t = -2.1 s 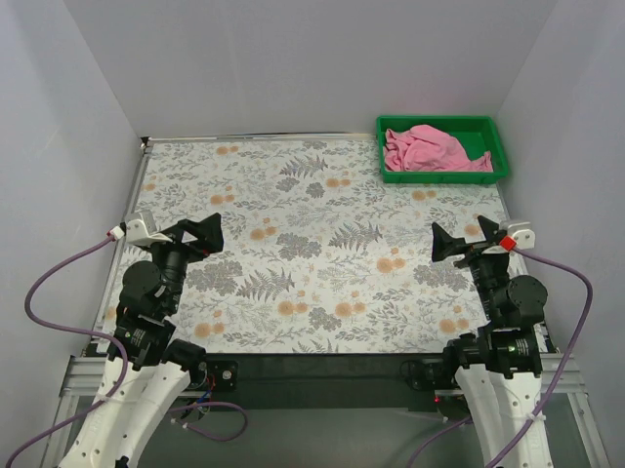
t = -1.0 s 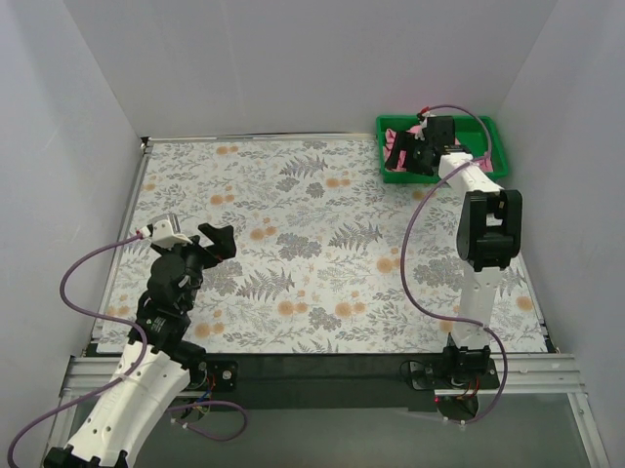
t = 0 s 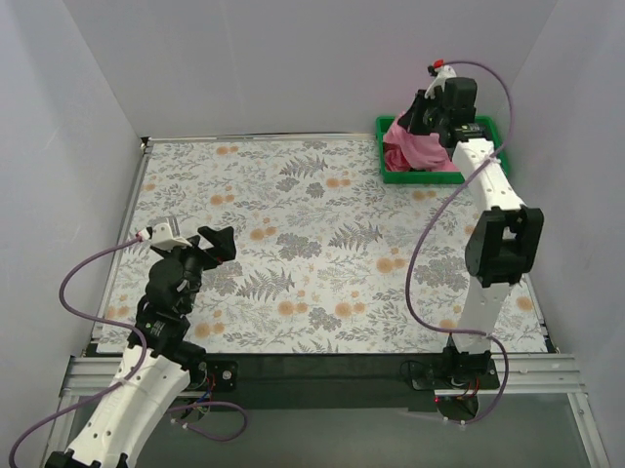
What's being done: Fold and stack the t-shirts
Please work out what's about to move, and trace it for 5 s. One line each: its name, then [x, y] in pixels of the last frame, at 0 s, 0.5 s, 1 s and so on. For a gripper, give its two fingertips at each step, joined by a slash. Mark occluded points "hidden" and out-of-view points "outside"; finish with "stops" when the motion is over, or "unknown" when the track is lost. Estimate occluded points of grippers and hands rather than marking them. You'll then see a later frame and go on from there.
pink t-shirt: [423, 148] [354, 166] [346, 200] [353, 237] [353, 237] [353, 238] [332, 244] [297, 253] [276, 258] stops
robot's left gripper: [199, 235]/[232, 226] [195, 232]/[227, 224] [193, 232]/[226, 224] [220, 240]/[249, 232] [257, 268]/[285, 258] [273, 255]/[295, 250] [279, 254]/[283, 253] [227, 185]/[237, 182] [214, 209]/[243, 199] [238, 271]/[254, 264] [209, 273]/[213, 269]
robot's right gripper: [397, 121]/[399, 121] [305, 91]/[305, 90] [347, 130]/[348, 129] [413, 244]/[430, 245] [394, 259]/[411, 255] [367, 283]/[384, 274] [372, 288]/[374, 287] [256, 304]/[260, 297] [320, 265]/[335, 254] [344, 251]/[357, 247] [361, 243]/[373, 243]

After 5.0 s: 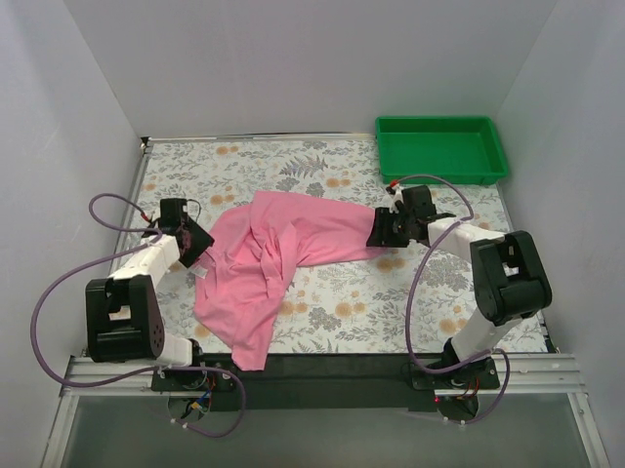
pink t-shirt: [275, 260] [275, 260] [275, 260] [275, 260] [275, 260] [279, 273] [297, 280] [302, 282] stops
robot's left gripper: [198, 258]/[210, 245] [236, 218]/[251, 208] [248, 219]/[256, 215] [256, 219]/[262, 217] [256, 223]/[259, 222] [362, 251]/[365, 252] [391, 298]/[407, 318] [284, 224]/[297, 222] [260, 237]/[267, 234] [230, 235]/[235, 232] [207, 247]/[218, 237]
robot's right gripper: [367, 243]/[380, 243] [375, 234]/[393, 232] [387, 253]/[406, 250] [390, 256]/[409, 253] [390, 256]/[409, 254] [414, 229]/[439, 228] [433, 223]/[465, 226] [391, 260]/[406, 260] [385, 283]/[394, 284] [391, 291]/[403, 295] [396, 298]/[410, 304]

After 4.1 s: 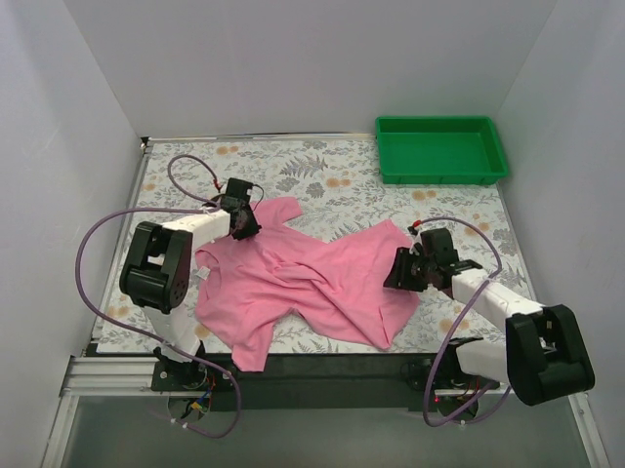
pink t-shirt: [302, 282] [303, 283] [304, 283] [306, 284] [306, 275] [306, 270] [305, 247] [304, 241] stops
robot's left gripper: [250, 234]/[255, 232] [217, 240]/[221, 237] [230, 239]/[245, 230] [260, 244]/[280, 239] [251, 258]/[271, 254] [243, 257]/[264, 251] [245, 259]/[264, 253] [251, 216]/[274, 209] [224, 245]/[251, 233] [219, 278]/[244, 265] [219, 280]/[244, 268]
robot's right gripper: [385, 284]/[396, 285] [393, 294]/[405, 300] [394, 278]/[409, 283] [387, 243]/[404, 248] [383, 238]/[386, 239] [390, 205]/[406, 208] [380, 270]/[396, 271] [388, 242]/[404, 244] [392, 246]/[408, 247] [389, 244]/[402, 244] [402, 246]/[403, 246]

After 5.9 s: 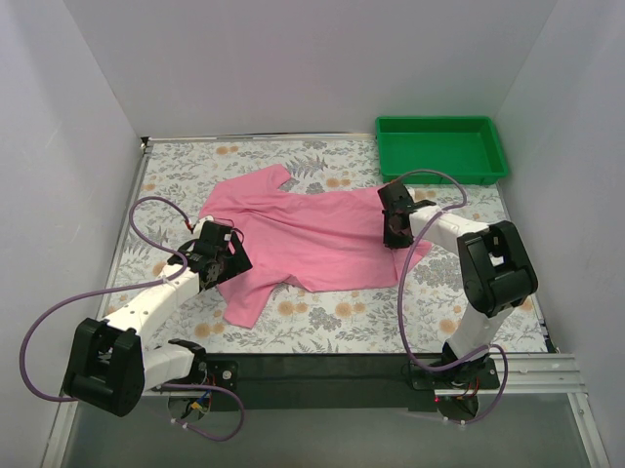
pink t-shirt: [303, 240] [303, 240] [303, 240] [303, 240] [313, 245] [315, 247] [315, 247] [315, 247] [315, 247] [315, 249] [311, 258]
robot's left gripper: [221, 278]/[246, 265] [221, 278]/[246, 265] [222, 278]/[247, 266] [222, 277]/[247, 265] [223, 276]/[247, 264] [223, 275]/[248, 263] [224, 277]/[239, 270] stops
robot's right gripper: [392, 246]/[397, 246] [399, 249]/[403, 249] [396, 251]/[403, 252] [405, 256]/[407, 256] [452, 282]/[453, 283] [436, 277]/[452, 281] [318, 262]/[328, 256] [267, 274]/[274, 267] [266, 285]/[268, 283] [266, 298]/[266, 297] [300, 347]/[300, 344]

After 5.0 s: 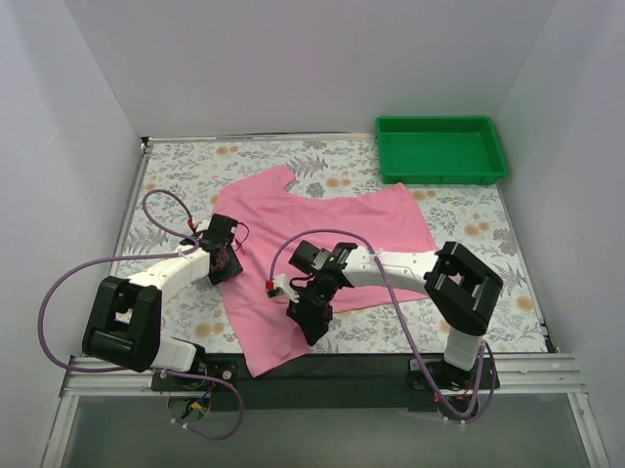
pink t-shirt: [311, 258] [311, 259] [311, 259] [304, 260] [295, 261] [293, 264] [296, 267] [298, 269] [300, 272] [301, 278] [301, 280]
robot's left gripper: [223, 279]/[235, 273] [205, 286]/[215, 278] [219, 267]/[235, 255] [231, 290]/[243, 280] [198, 294]/[211, 281] [194, 267]/[217, 248] [196, 265]/[219, 247] [208, 262]/[226, 248] [211, 266]/[221, 258] [205, 292]/[215, 280] [201, 208]/[222, 192]
robot's right gripper: [308, 345]/[309, 335] [355, 279]/[368, 271] [391, 266]/[405, 265] [390, 265]/[405, 265] [387, 270]/[407, 269] [345, 286]/[358, 280] [360, 303]/[373, 298] [379, 266]/[394, 265] [395, 259]/[409, 261] [401, 285]/[416, 287] [400, 218]/[414, 220]

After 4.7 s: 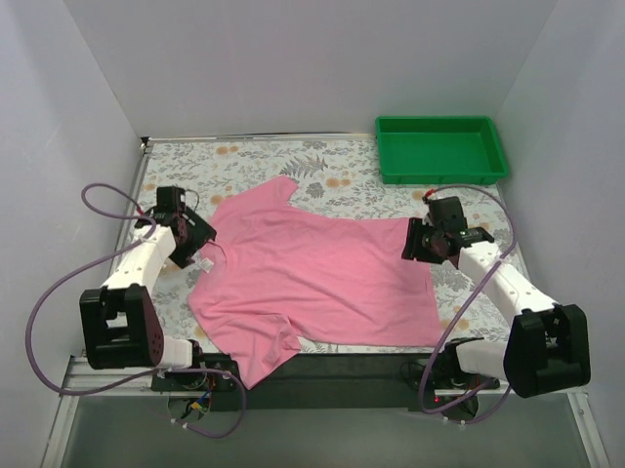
robot's left gripper: [194, 261]/[213, 241] [223, 198]/[246, 191] [245, 187]/[263, 187] [261, 189]/[265, 189] [266, 200]/[270, 201] [275, 245]/[278, 245] [258, 177]/[262, 177] [290, 259]/[299, 261] [268, 232]/[289, 227] [245, 241]/[263, 230] [248, 254]/[259, 247]
robot's right gripper: [403, 256]/[418, 258] [394, 220]/[408, 221] [390, 220]/[403, 221] [389, 222]/[402, 223] [393, 221]/[406, 222] [398, 231]/[412, 231] [399, 231]/[413, 231] [401, 233]/[415, 233] [396, 234]/[409, 234] [367, 235]/[379, 234] [298, 228]/[309, 227]

